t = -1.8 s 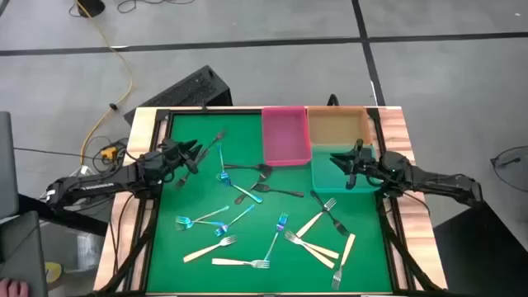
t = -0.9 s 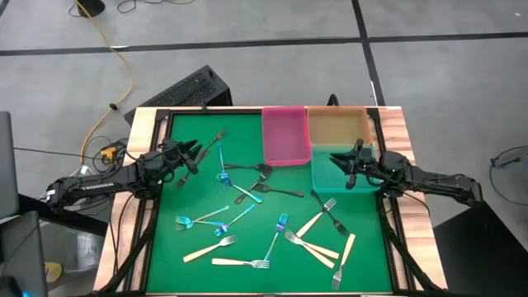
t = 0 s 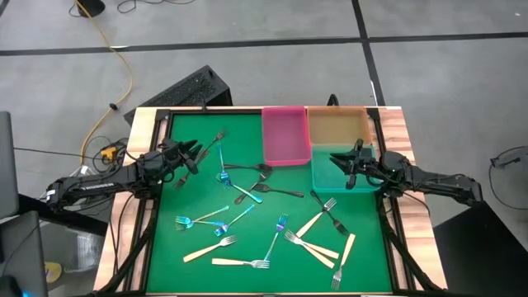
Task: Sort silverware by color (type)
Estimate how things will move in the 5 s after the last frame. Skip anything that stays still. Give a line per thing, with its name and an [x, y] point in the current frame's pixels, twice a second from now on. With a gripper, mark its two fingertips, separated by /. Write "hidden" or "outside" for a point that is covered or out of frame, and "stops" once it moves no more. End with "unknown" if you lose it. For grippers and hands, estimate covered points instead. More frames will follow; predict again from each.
robot's left gripper: [198, 142]/[202, 145] [200, 143]/[203, 146] [200, 138]/[199, 138] [191, 128]/[189, 127] [185, 119]/[181, 119] [190, 123]/[191, 124] [199, 127]/[201, 129] [207, 133]/[210, 135] [213, 136]/[216, 138] stops
robot's right gripper: [329, 159]/[330, 155] [329, 159]/[330, 155] [331, 155]/[332, 152] [333, 153]/[333, 152] [345, 149]/[344, 146] [341, 188]/[342, 186] [337, 218]/[340, 215] [335, 223]/[340, 216] [330, 221]/[338, 211] [330, 220]/[339, 211] [335, 218]/[336, 217]

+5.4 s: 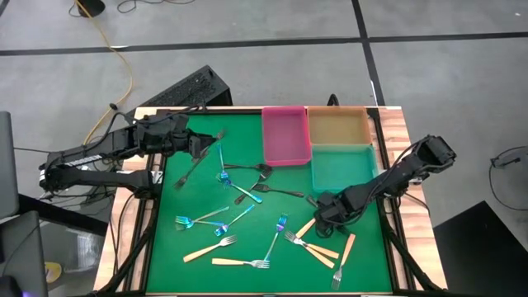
black fork: [328, 216] [324, 217] [339, 166] [354, 157] [348, 160] [342, 162] [341, 167] [339, 171] [337, 173] stops
robot's right gripper: [333, 220]/[334, 220] [328, 221]/[328, 220] [343, 172]/[343, 172] [361, 164]/[362, 164] [355, 166]/[356, 165] [344, 166]/[345, 166] [344, 172]/[345, 171] [344, 175]/[344, 174] [341, 177]/[342, 176] [340, 179]/[342, 176] [331, 177]/[336, 170]

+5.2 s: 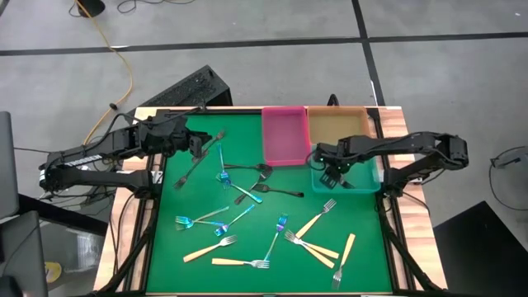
wooden-handled fork: [316, 218] [316, 218] [316, 218] [316, 218] [316, 218] [317, 220] [318, 222] [320, 224] [307, 210] [291, 177] [292, 150]
robot's right gripper: [332, 175]/[337, 169] [313, 171]/[315, 162] [311, 210]/[309, 201] [312, 226]/[309, 216] [311, 232]/[308, 223] [310, 232]/[307, 223] [311, 229]/[310, 225] [307, 226]/[307, 222] [292, 206]/[294, 202] [279, 166]/[282, 164] [283, 134]/[286, 133]

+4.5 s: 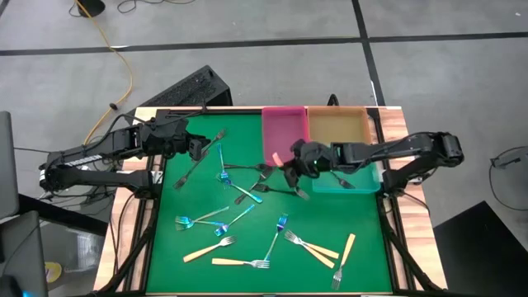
wooden-handled fork: [291, 177] [292, 150] [293, 124] [286, 125] [282, 132] [283, 137] [282, 140] [282, 141] [285, 141] stops
robot's right gripper: [279, 166]/[282, 164] [283, 134]/[286, 133] [285, 112]/[288, 111] [274, 119]/[277, 116] [272, 125]/[275, 123] [273, 130]/[276, 128] [273, 136]/[276, 134] [276, 137]/[280, 135] [277, 138]/[282, 135] stops

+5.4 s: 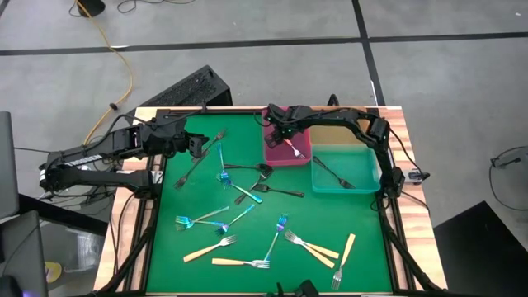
robot's right gripper: [277, 139]/[286, 134] [277, 137]/[285, 132] [268, 141]/[272, 132] [277, 186]/[280, 175] [269, 213]/[263, 202] [269, 231]/[262, 221] [274, 245]/[265, 237] [277, 244]/[270, 238] [275, 244]/[269, 238] [278, 242]/[271, 236] [280, 240]/[276, 236]

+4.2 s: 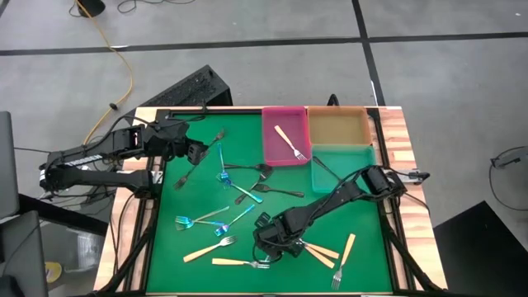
iridescent blue fork: [276, 234] [276, 235] [276, 236] [275, 236] [265, 228] [258, 210] [257, 185] [265, 157] [279, 130] [301, 108] [320, 97]
wooden-handled fork: [241, 263] [241, 263] [241, 263] [238, 256] [234, 250] [231, 244] stops
robot's left gripper: [203, 144]/[208, 147] [203, 144]/[207, 147] [203, 143]/[207, 146] [203, 143]/[207, 146] [203, 143]/[207, 146] [202, 143]/[207, 146] [202, 142]/[207, 145] [202, 142]/[207, 145] [202, 142]/[207, 145] [200, 137]/[205, 139] [197, 132]/[202, 135]
robot's right gripper: [277, 243]/[271, 237] [281, 241]/[274, 235] [280, 239]/[277, 236] [278, 237]/[278, 236] [269, 226]/[268, 225] [263, 209]/[263, 208] [260, 187]/[260, 186] [267, 158]/[267, 157] [282, 131]/[282, 130] [302, 109]/[303, 108] [321, 95]/[321, 94]

